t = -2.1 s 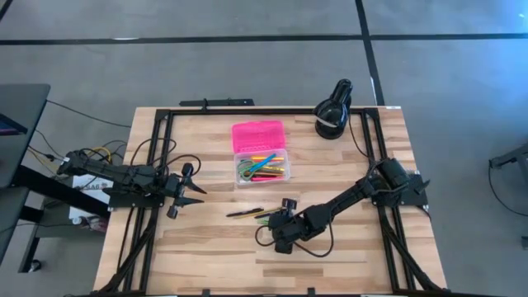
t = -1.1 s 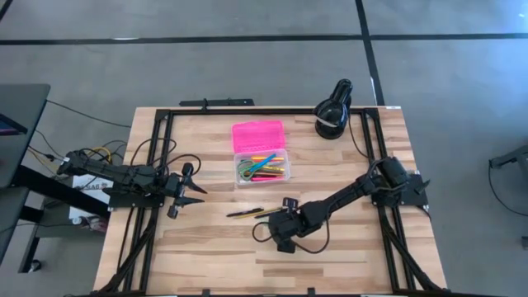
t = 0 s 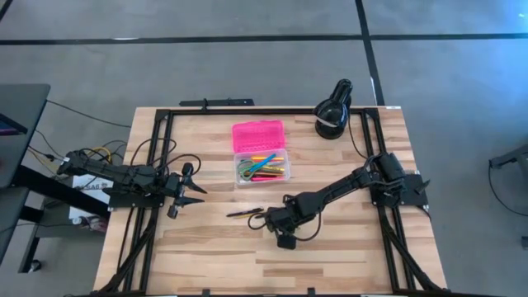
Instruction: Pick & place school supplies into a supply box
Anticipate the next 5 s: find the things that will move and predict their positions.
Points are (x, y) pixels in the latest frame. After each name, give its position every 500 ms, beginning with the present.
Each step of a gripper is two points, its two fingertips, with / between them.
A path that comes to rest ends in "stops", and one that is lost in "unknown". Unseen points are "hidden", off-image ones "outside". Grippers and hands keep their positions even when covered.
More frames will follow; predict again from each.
robot's left gripper: (207, 193)/(205, 200) (207, 193)/(205, 200) (207, 193)/(205, 200) (207, 193)/(205, 200) (207, 193)/(205, 200) (207, 193)/(205, 200) (207, 193)/(205, 200) (206, 197)/(203, 204) (211, 194)/(209, 201) (222, 205)/(220, 212) (237, 210)/(235, 217)
robot's right gripper: (284, 227)/(284, 227) (284, 227)/(284, 226) (280, 229)/(280, 229) (270, 217)/(270, 216) (265, 172)/(265, 171) (265, 167)/(265, 165) (265, 175)/(266, 168) (265, 206)/(264, 199) (266, 224)/(265, 217) (271, 232)/(270, 224) (287, 237)/(288, 229)

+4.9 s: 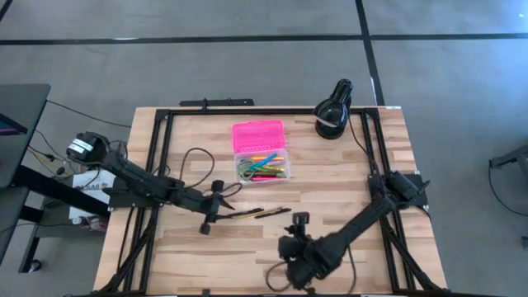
black pen: (245, 212) (245, 212) (245, 212) (245, 212) (245, 212) (244, 210) (243, 208) (243, 206) (243, 206) (243, 206) (250, 194)
robot's left gripper: (235, 210)/(234, 217) (243, 212)/(242, 218) (250, 206)/(250, 213) (248, 205)/(248, 212) (248, 205)/(247, 212) (245, 204)/(245, 211) (243, 204)/(243, 209) (242, 206)/(242, 208) (240, 207)/(240, 208) (242, 206)/(242, 207) (250, 200)/(249, 201)
robot's right gripper: (284, 235)/(285, 228) (296, 243)/(298, 236) stops

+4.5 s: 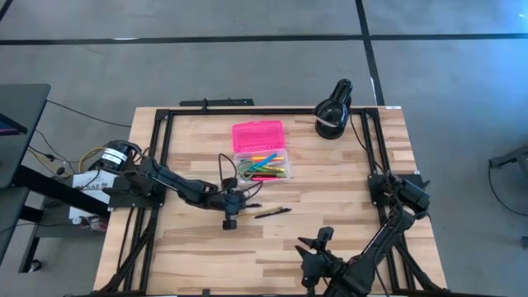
black pen: (243, 206) (250, 194) (257, 182) (263, 170) stops
robot's left gripper: (242, 206)/(242, 207) (250, 200)/(249, 201) (256, 171)/(256, 172) (263, 169)/(263, 170) (265, 174)/(266, 178) (266, 171)/(266, 180) (239, 192)/(238, 201) (222, 204)/(222, 214) (218, 206)/(219, 216) stops
robot's right gripper: (296, 245)/(299, 238) (297, 245)/(299, 238) (297, 245)/(299, 238) (298, 236)/(300, 230) (298, 236)/(300, 229) (293, 231)/(296, 225) (276, 222)/(276, 215) (270, 219)/(269, 212) (269, 220)/(267, 213) (270, 218)/(270, 212) (275, 217)/(275, 211)

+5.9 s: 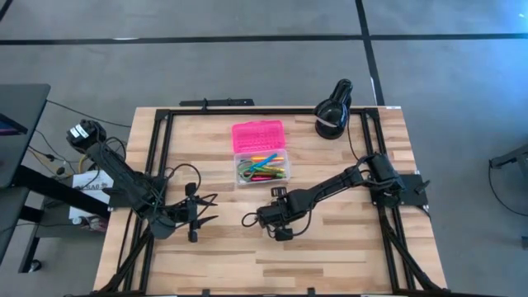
robot's left gripper: (218, 206)/(218, 215) (218, 206)/(218, 215) (218, 206)/(218, 215) (218, 206)/(218, 215) (218, 206)/(218, 215) (217, 206)/(218, 215) (217, 206)/(218, 216) (217, 206)/(218, 216) (217, 206)/(218, 216) (217, 206)/(218, 215) (229, 201)/(230, 210)
robot's right gripper: (274, 215)/(274, 211) (272, 214)/(272, 211) (274, 215)/(274, 214) (274, 215)/(274, 214) (272, 221)/(272, 220) (266, 221)/(266, 221) (258, 180)/(258, 180) (258, 172)/(258, 171) (261, 171)/(261, 167) (265, 187)/(265, 183) (275, 184)/(274, 180)

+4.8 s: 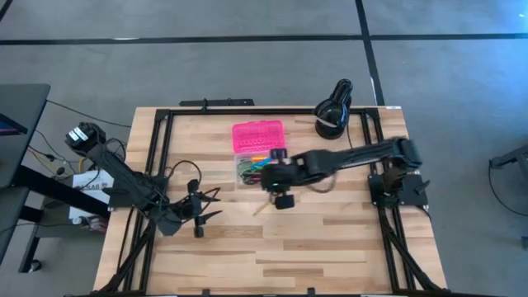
robot's left gripper: (221, 201)/(222, 210) (243, 198)/(244, 208) (269, 198)/(270, 207) (272, 195)/(275, 203) (271, 198)/(274, 206) (269, 203)/(270, 209) (267, 210)/(267, 212) (264, 215)/(264, 217) (250, 217)/(250, 219) (246, 215)/(246, 216) (248, 214)/(248, 214)
robot's right gripper: (269, 183)/(268, 179) (291, 191)/(290, 186) (311, 197)/(311, 192) (317, 204)/(317, 199) (318, 206)/(318, 201) (318, 206)/(317, 201) (318, 206)/(317, 201) (315, 209)/(315, 205) stops

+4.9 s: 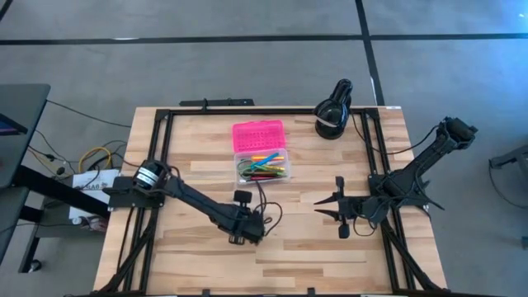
robot's left gripper: (246, 214)/(246, 214) (254, 203)/(254, 203) (260, 169)/(260, 169) (265, 163)/(266, 164) (262, 163)/(263, 165) (263, 162)/(264, 168) (256, 144)/(257, 149) (251, 138)/(252, 142) (252, 144)/(252, 148) (246, 149)/(246, 152) (248, 153)/(248, 157)

